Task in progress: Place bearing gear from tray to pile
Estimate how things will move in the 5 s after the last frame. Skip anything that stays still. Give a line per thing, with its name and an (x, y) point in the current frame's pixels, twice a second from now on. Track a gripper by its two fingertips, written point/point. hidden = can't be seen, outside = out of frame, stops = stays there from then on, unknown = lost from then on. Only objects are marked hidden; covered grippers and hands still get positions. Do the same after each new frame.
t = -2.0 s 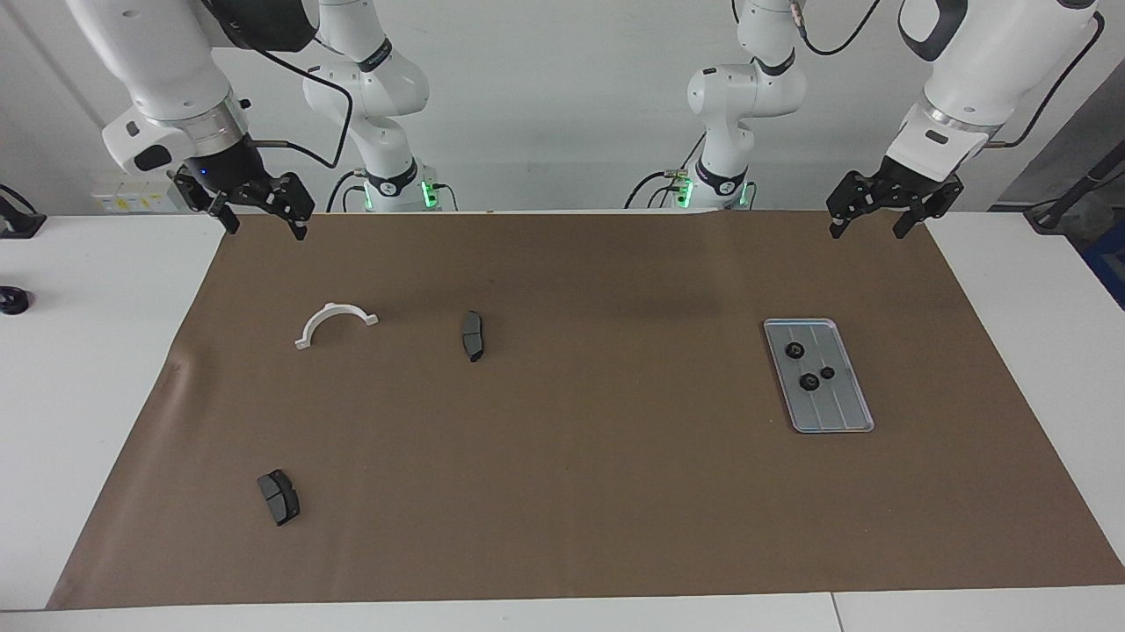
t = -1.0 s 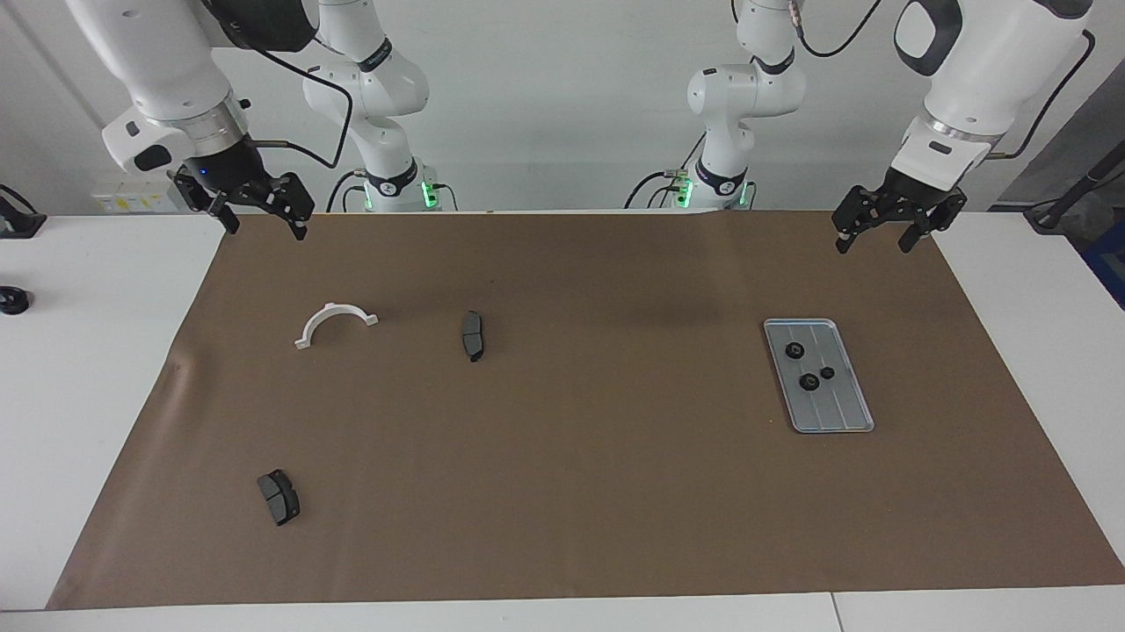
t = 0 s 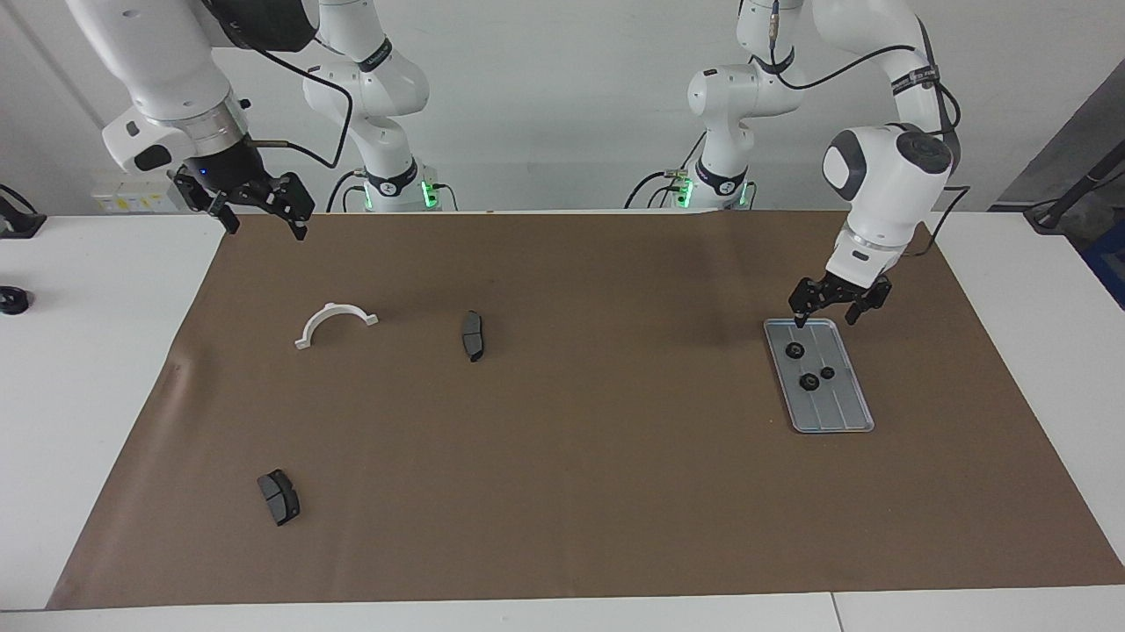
black bearing gear: (795, 349) (795, 349) (795, 349) (795, 349) (795, 346) (760, 347) (697, 345) (604, 357) (575, 361) stops
robot's left gripper: (802, 324)/(850, 320) (795, 353)/(839, 349) (792, 361)/(825, 358) (793, 357)/(810, 355) (794, 354)/(808, 353) (770, 357)/(785, 356) (678, 355)/(692, 353) (590, 369)/(605, 367) (555, 368)/(581, 366) (570, 372)/(616, 365) (679, 374)/(729, 366)
robot's right gripper: (235, 229)/(298, 235) (235, 229)/(298, 235) (235, 229)/(298, 235) (235, 229)/(298, 235) (235, 229)/(298, 235) (235, 229)/(298, 235) (236, 234)/(298, 240) (244, 276)/(306, 281) (302, 364)/(361, 364) (372, 366)/(428, 364) (483, 357)/(534, 355)

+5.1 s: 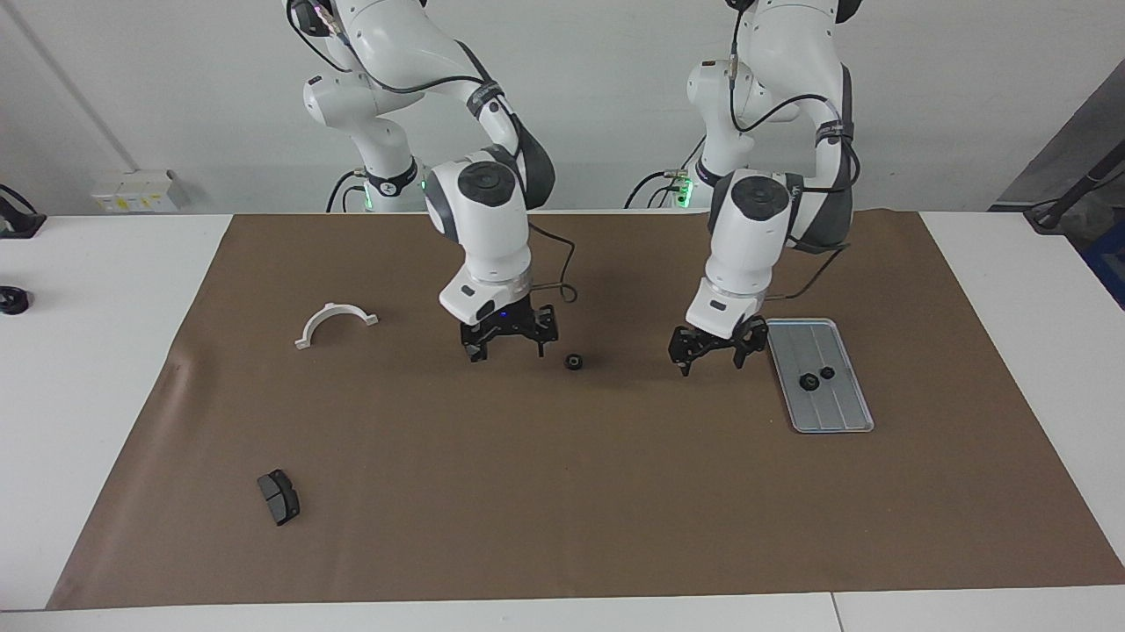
black bearing gear: (573, 362) (573, 362) (573, 362) (573, 362) (572, 362) (549, 368) (450, 375) (335, 394) stops
black bearing gear: (809, 381) (809, 381) (809, 381) (809, 381) (809, 381) (809, 381) (801, 379) (735, 363) (644, 350) (578, 356) (565, 368)
robot's left gripper: (702, 377)/(751, 369) (782, 384)/(830, 377) (795, 383)/(842, 377) (792, 387)/(830, 382) (796, 388)/(830, 384) (798, 389)/(826, 385) (804, 383)/(820, 380) (732, 372)/(749, 370) (637, 357)/(654, 355) (566, 364)/(583, 362) (539, 364)/(585, 363)
robot's right gripper: (505, 355)/(556, 353) (549, 362)/(595, 359) (554, 364)/(592, 361) (558, 367)/(596, 364) (567, 369)/(584, 368) (533, 377)/(551, 377) (391, 388)/(412, 387) (327, 398)/(347, 396) (322, 402)/(342, 401) (302, 397)/(356, 393) (329, 383)/(383, 382)

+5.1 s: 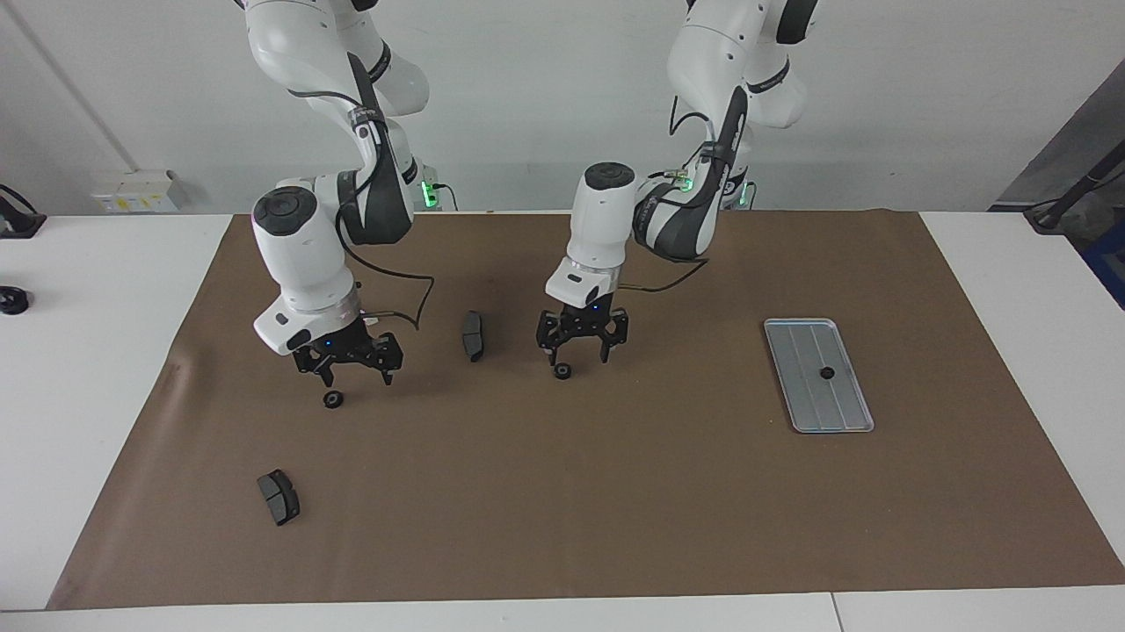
black bearing gear: (562, 370) (562, 370) (562, 370) (562, 370) (562, 370) (561, 369) (498, 373) (411, 377) (359, 377) (381, 375) (385, 377)
small black bearing gear: (826, 372) (826, 372) (826, 372) (826, 372) (826, 372) (826, 372) (815, 371) (780, 366) (664, 354) (608, 363) (586, 364)
robot's left gripper: (550, 365)/(597, 362) (679, 368)/(729, 359) (767, 373)/(817, 369) (812, 367)/(861, 367) (816, 373)/(855, 373) (814, 376)/(842, 376) (825, 378)/(837, 378) (777, 373)/(789, 373) (654, 357)/(666, 357) (600, 370)/(612, 370) (572, 367)/(595, 368)
robot's right gripper: (330, 383)/(385, 382) (396, 376)/(449, 374) (501, 373)/(551, 372) (535, 374)/(583, 372) (540, 372)/(582, 370) (552, 373)/(569, 372) (519, 381)/(538, 383) (396, 378)/(416, 378) (349, 379)/(368, 377) (371, 375)/(390, 374) (354, 375)/(403, 375)

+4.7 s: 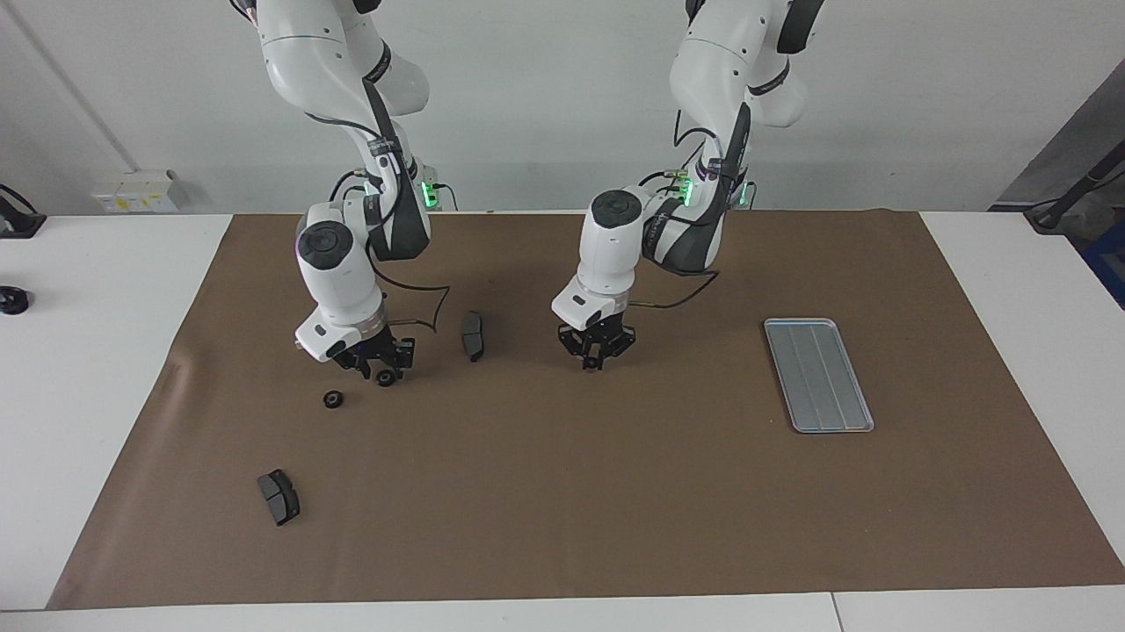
small black bearing gear: (591, 363) (583, 365) (582, 365) (582, 365) (582, 365) (582, 365) (582, 365) (582, 365) (578, 370) (472, 404) (379, 430)
robot's left gripper: (586, 369)/(598, 369) (572, 369)/(611, 370) (673, 366)/(726, 363) (755, 342)/(810, 344) (825, 285)/(883, 289) (839, 234)/(900, 239) (847, 227)/(908, 230) stops
robot's right gripper: (369, 376)/(396, 376) (361, 368)/(413, 367) (449, 356)/(503, 355) (549, 364)/(598, 362) (560, 362)/(606, 360) (567, 367)/(599, 365) (572, 370)/(600, 368) (578, 372)/(589, 371) (572, 377)/(583, 376) (456, 413)/(470, 413) (356, 437)/(369, 436)

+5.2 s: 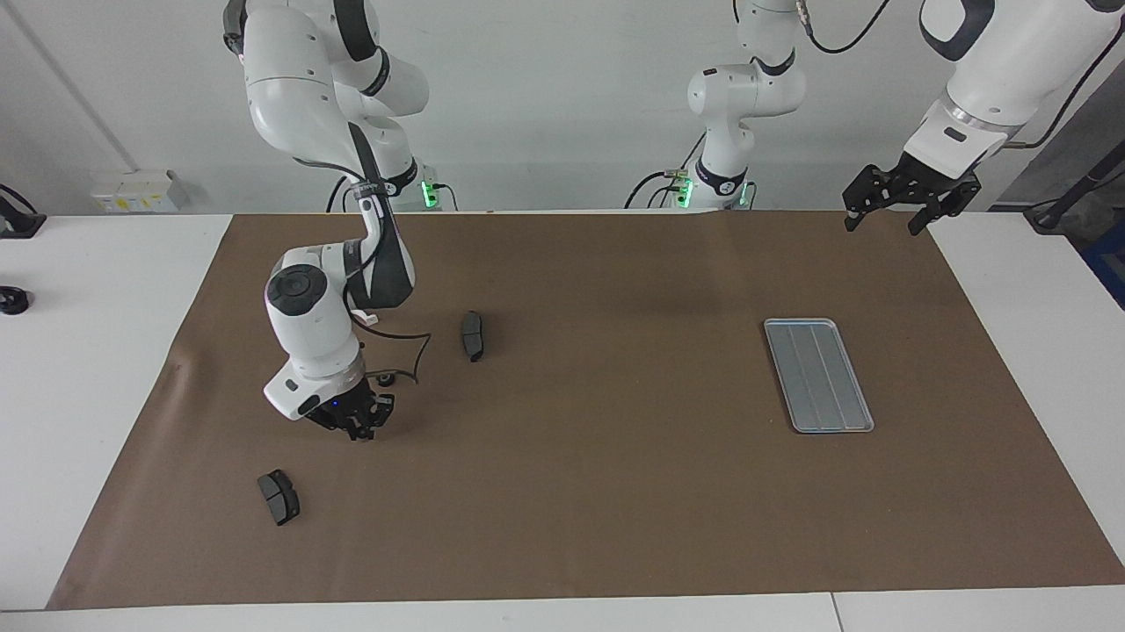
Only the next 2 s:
robot's right gripper: (353, 435)/(367, 434) (328, 423)/(378, 422) (278, 343)/(340, 348) (228, 249)/(289, 260) (213, 215)/(274, 225)

